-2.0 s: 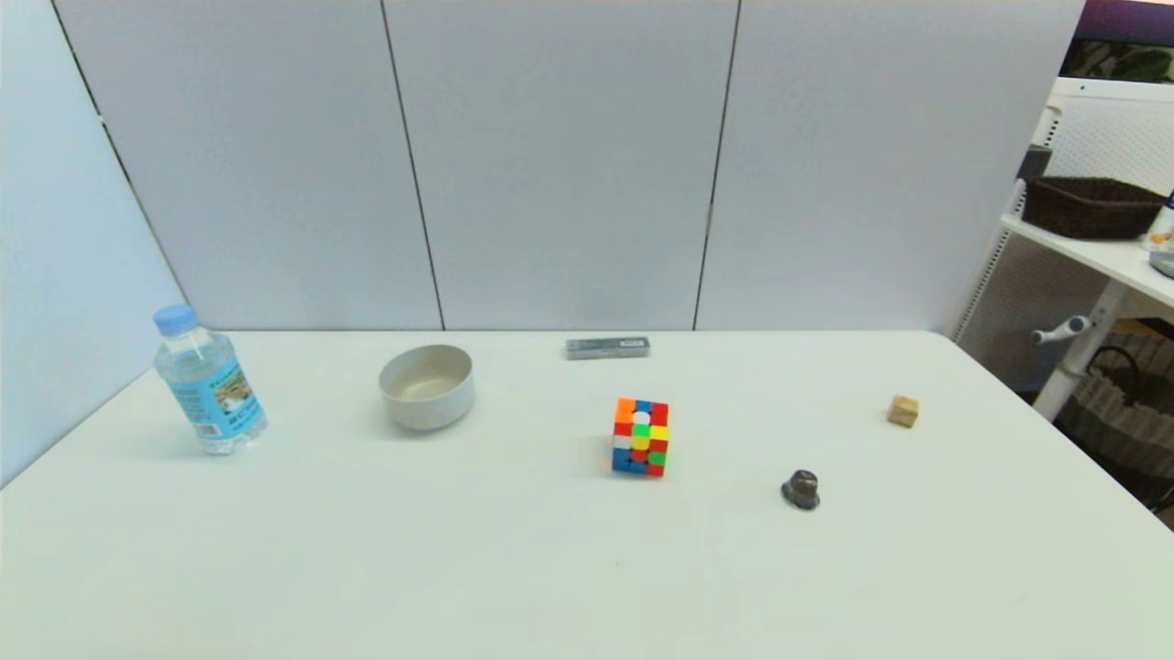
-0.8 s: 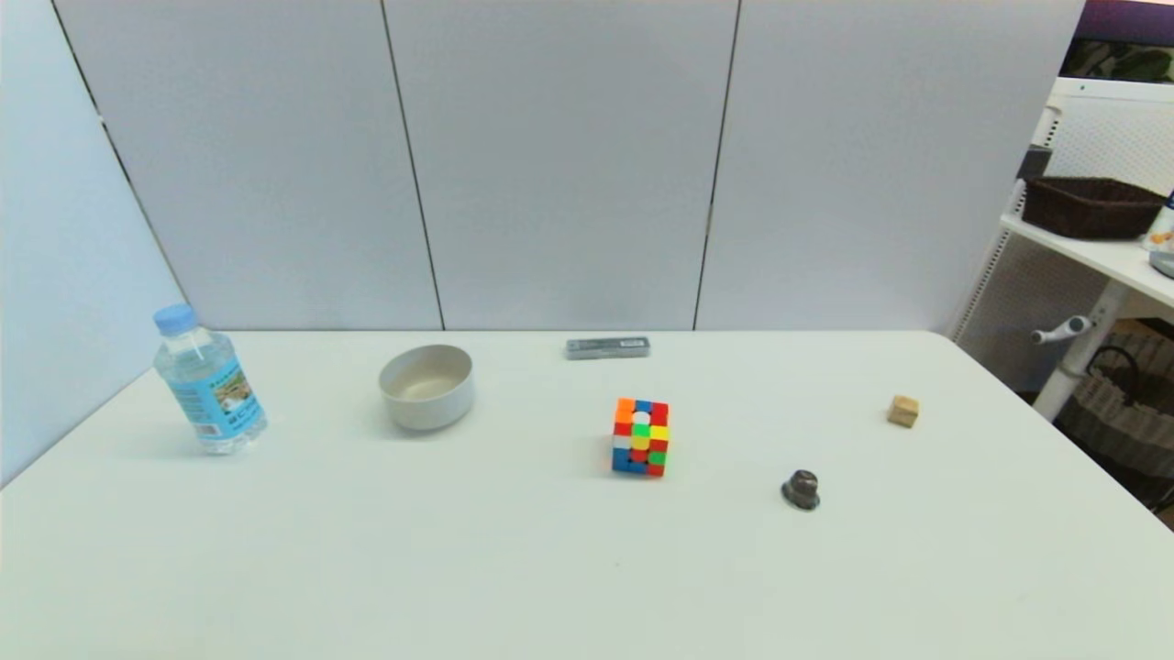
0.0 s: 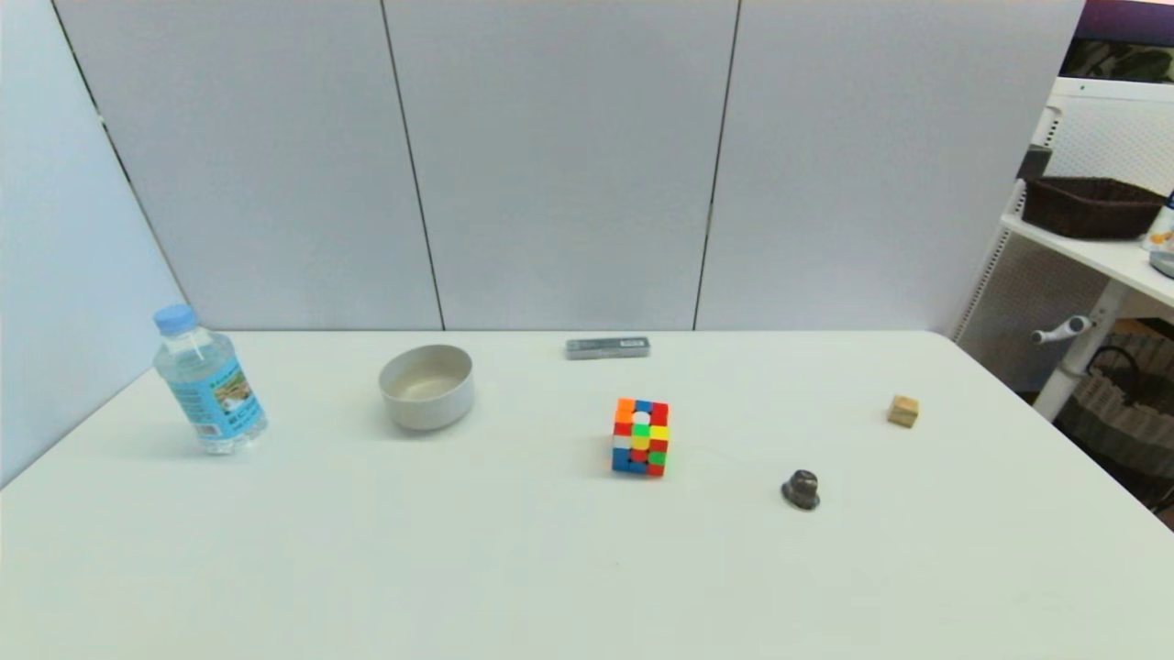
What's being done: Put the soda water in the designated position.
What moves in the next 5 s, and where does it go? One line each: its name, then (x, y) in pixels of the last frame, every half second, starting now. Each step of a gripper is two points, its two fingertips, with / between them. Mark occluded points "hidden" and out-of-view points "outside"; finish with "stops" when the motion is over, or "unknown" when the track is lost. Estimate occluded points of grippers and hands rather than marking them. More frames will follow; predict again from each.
clear water bottle with blue cap and label: (209, 381) (209, 381) (209, 381) (209, 381) (209, 381) (208, 356) (207, 331) (209, 303) (263, 241) (350, 234) (413, 243)
robot's left gripper: outside outside outside/(116, 234) (65, 333)/(185, 318) (138, 357)/(236, 346) (163, 355)/(236, 346) (187, 348)/(229, 343) (177, 280)/(220, 278) (248, 211)/(282, 216) (347, 203)/(368, 214) (415, 219)/(431, 230)

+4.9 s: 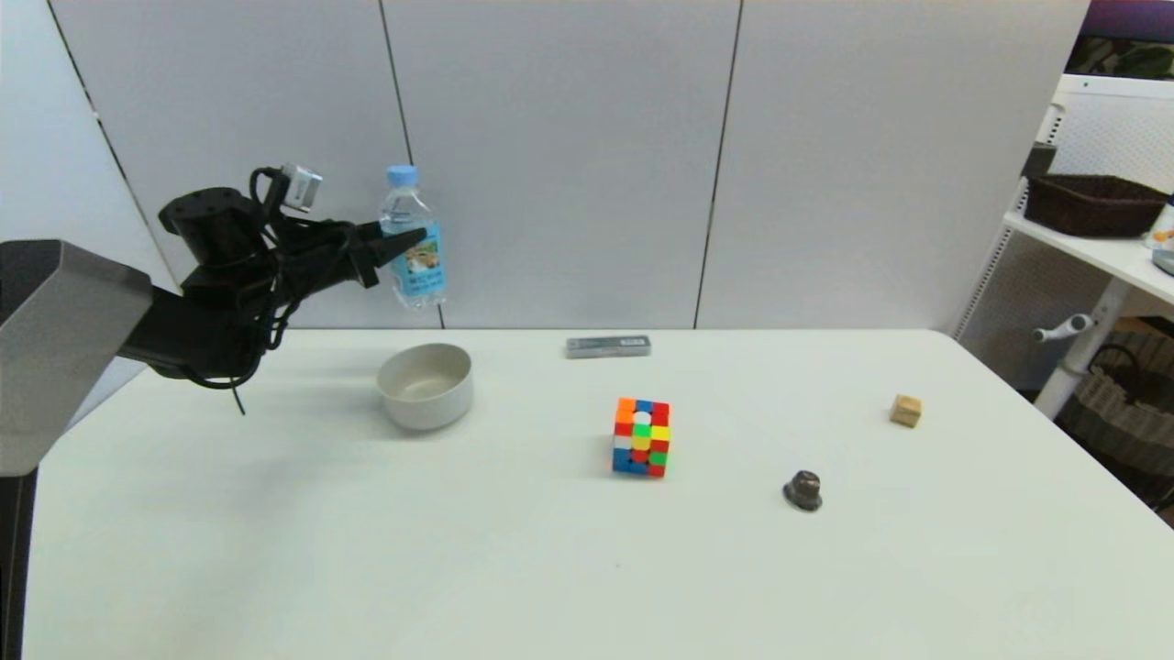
clear water bottle with blue cap and label: (411, 238) (428, 271) (437, 285) (442, 289) (447, 293) stops
robot's left gripper: (409, 215)/(426, 227) (430, 251)/(445, 262) (437, 265)/(452, 275) (445, 269)/(462, 281) (440, 259)/(466, 277) (404, 172)/(440, 187) (182, 32)/(283, 31) outside/(85, 188) outside outside outside

